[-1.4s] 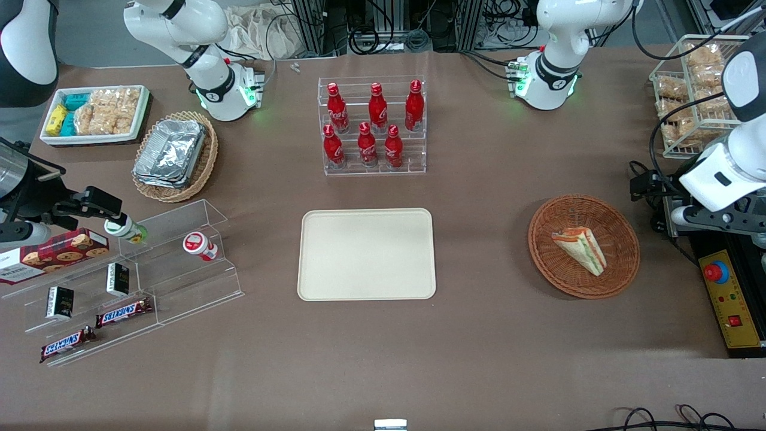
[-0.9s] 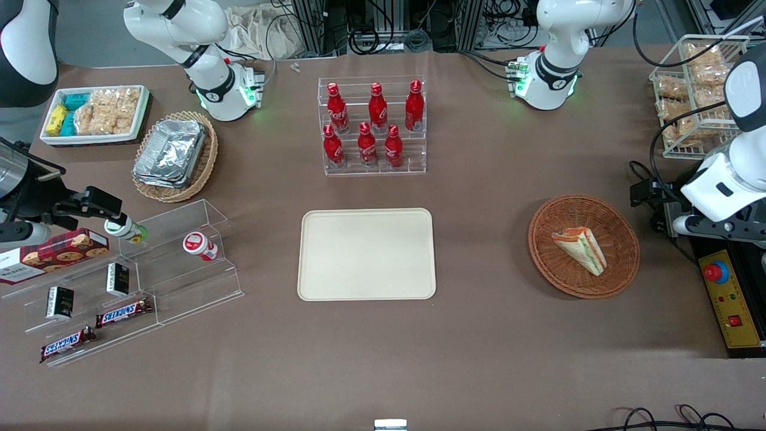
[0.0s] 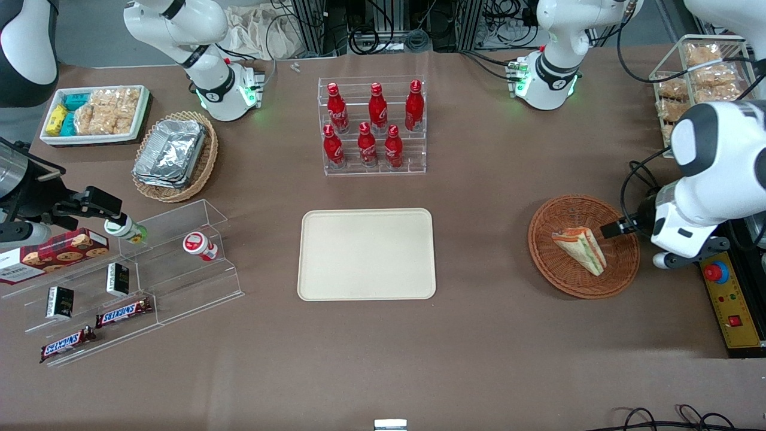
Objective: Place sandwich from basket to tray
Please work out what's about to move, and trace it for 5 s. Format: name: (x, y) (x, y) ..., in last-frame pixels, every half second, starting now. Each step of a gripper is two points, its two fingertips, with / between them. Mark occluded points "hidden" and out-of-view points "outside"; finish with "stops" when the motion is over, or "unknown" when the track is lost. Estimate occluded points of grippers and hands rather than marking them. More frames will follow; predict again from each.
wrapped triangular sandwich: (582, 249) (582, 249) (582, 249) (582, 249) (582, 249) (591, 247) (596, 244) (532, 247) (467, 250) (429, 259) (415, 262)
gripper: (605, 234)/(640, 222) (589, 248)/(615, 227) (578, 251)/(602, 231) (571, 251)/(593, 230) (573, 254)/(586, 239) (581, 255)/(584, 250) (603, 243)/(607, 239) (594, 220)/(599, 217) (473, 231)/(479, 230) (417, 247)/(422, 247) (409, 252)/(414, 252)

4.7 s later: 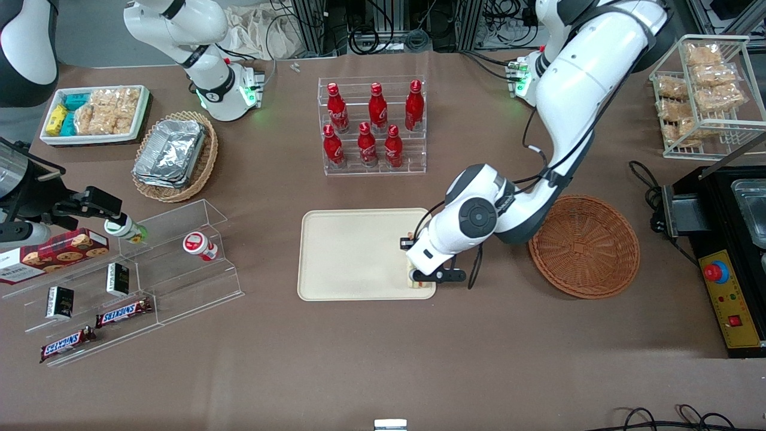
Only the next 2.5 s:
gripper: (413, 251)/(418, 251) (407, 253)/(417, 254) (398, 254)/(428, 255) (442, 250)/(478, 245) (551, 252)/(591, 239) (610, 213)/(653, 209)

